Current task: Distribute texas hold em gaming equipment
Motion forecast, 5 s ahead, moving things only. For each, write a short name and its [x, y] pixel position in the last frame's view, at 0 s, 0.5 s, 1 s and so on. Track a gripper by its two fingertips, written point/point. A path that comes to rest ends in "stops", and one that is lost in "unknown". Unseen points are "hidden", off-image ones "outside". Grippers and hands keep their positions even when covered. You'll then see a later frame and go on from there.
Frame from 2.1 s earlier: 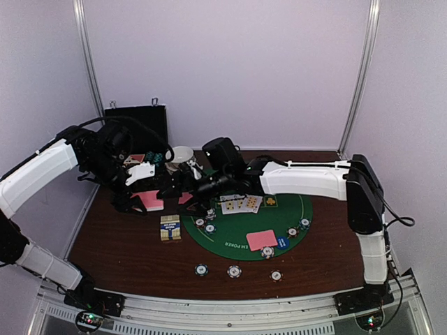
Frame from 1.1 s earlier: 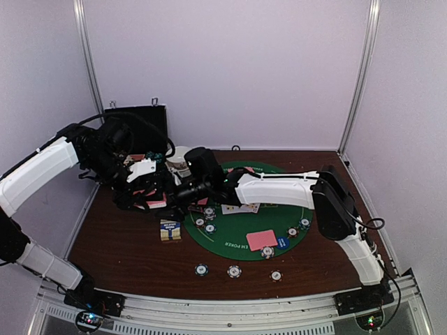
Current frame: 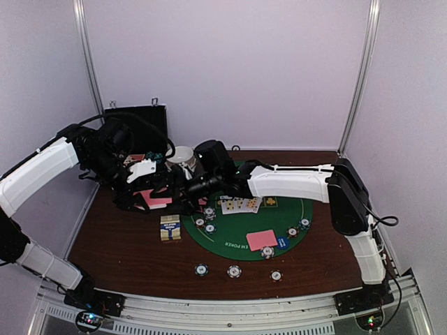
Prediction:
red-backed playing card: [156, 198] [156, 198] [155, 198] [155, 198] [154, 198] [153, 196] [185, 189] [248, 183] [265, 195] [268, 198] [270, 200]
robot's right gripper: [152, 196]/[165, 211] [158, 194]/[169, 207] [163, 193]/[169, 200] [164, 197]/[168, 200] [162, 194]/[166, 199] [159, 194]/[160, 197] [181, 200]/[181, 200] [256, 184]/[256, 184] [271, 195]/[271, 195] [274, 198]/[274, 198] [277, 199]/[278, 200]

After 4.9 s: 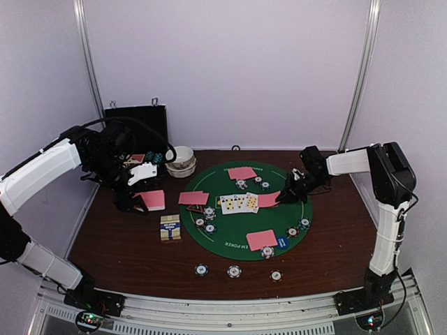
robot's right gripper: [277, 201]/[277, 201] [276, 198]/[284, 203] [277, 192]/[295, 202] [239, 174]/[261, 185] [181, 185]/[200, 202] [159, 196]/[177, 213] [146, 198]/[163, 216] [139, 200]/[155, 218] [142, 203]/[159, 219] [152, 200]/[167, 214] [159, 197]/[175, 211]

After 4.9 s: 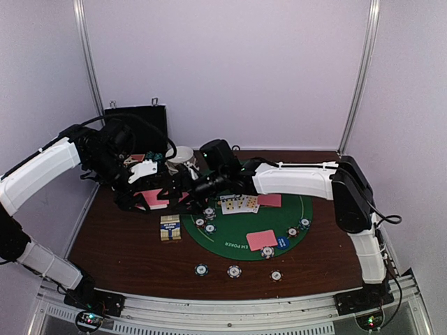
red-backed playing card: [154, 198] [154, 198] [158, 198] [159, 198] [159, 197] [157, 197] [156, 197] [159, 198] [184, 194] [242, 185] [265, 201]
robot's right gripper: [160, 198]/[173, 210] [148, 198]/[162, 213] [155, 199]/[168, 211] [160, 196]/[171, 207] [168, 192]/[171, 197] [168, 191]/[170, 194] [164, 189]/[167, 195] [162, 196]/[162, 196] [185, 196]/[185, 196] [246, 186]/[246, 186] [271, 200]/[271, 200]

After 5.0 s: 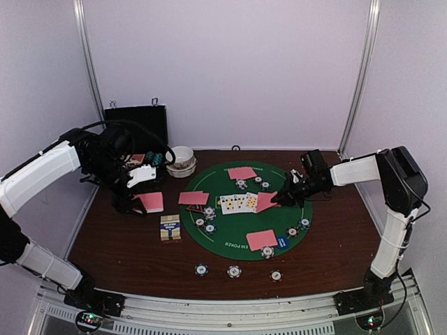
deck of red-backed cards: [147, 202] [147, 202] [147, 205] [143, 217] [139, 233] [146, 235] stops
robot's left gripper: [145, 198]/[145, 215] [145, 198]/[145, 215] [144, 200]/[145, 217] [138, 209]/[140, 225] [134, 227]/[137, 243] [140, 225]/[144, 247] [139, 209]/[145, 230] [122, 187]/[138, 198] [120, 195]/[139, 202] [114, 193]/[134, 198] [113, 193]/[134, 198]
robot's right gripper: [271, 201]/[271, 201] [269, 203]/[274, 207] [272, 193]/[284, 200] [262, 178]/[285, 185] [275, 176]/[299, 182] [280, 179]/[305, 185] [290, 177]/[316, 182] [334, 175]/[361, 178] [338, 181]/[364, 182] [341, 179]/[367, 182] [337, 180]/[361, 181]

